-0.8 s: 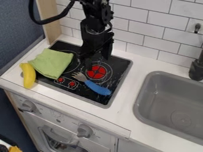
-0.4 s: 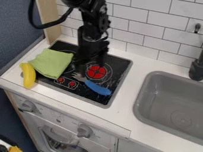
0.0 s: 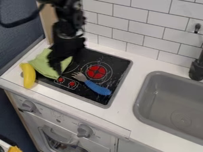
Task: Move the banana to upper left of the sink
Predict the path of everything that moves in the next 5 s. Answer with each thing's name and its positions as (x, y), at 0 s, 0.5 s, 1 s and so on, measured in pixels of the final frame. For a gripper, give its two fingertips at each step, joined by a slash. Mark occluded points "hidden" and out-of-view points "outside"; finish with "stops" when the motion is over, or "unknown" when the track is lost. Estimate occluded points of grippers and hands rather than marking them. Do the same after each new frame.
yellow banana: (29, 75) (29, 75) (28, 75) (27, 74) (28, 72) (28, 69) (36, 70) (47, 72) (72, 69) (96, 66) (120, 63)
black robot gripper: (59, 75)/(77, 63) (25, 76)/(46, 67) (17, 84)/(36, 78) (19, 86)/(36, 80) (21, 83)/(35, 79) (22, 80)/(34, 77) (30, 82)/(41, 79) (42, 83)/(52, 81) (66, 80)/(76, 77) (90, 76)/(101, 74) (114, 73)/(125, 70)

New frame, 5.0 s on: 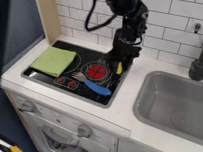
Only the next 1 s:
yellow banana: (120, 63) (119, 65) (117, 67)
black robot gripper: (114, 73)/(125, 70) (112, 72)/(126, 69) (110, 71)/(127, 67)

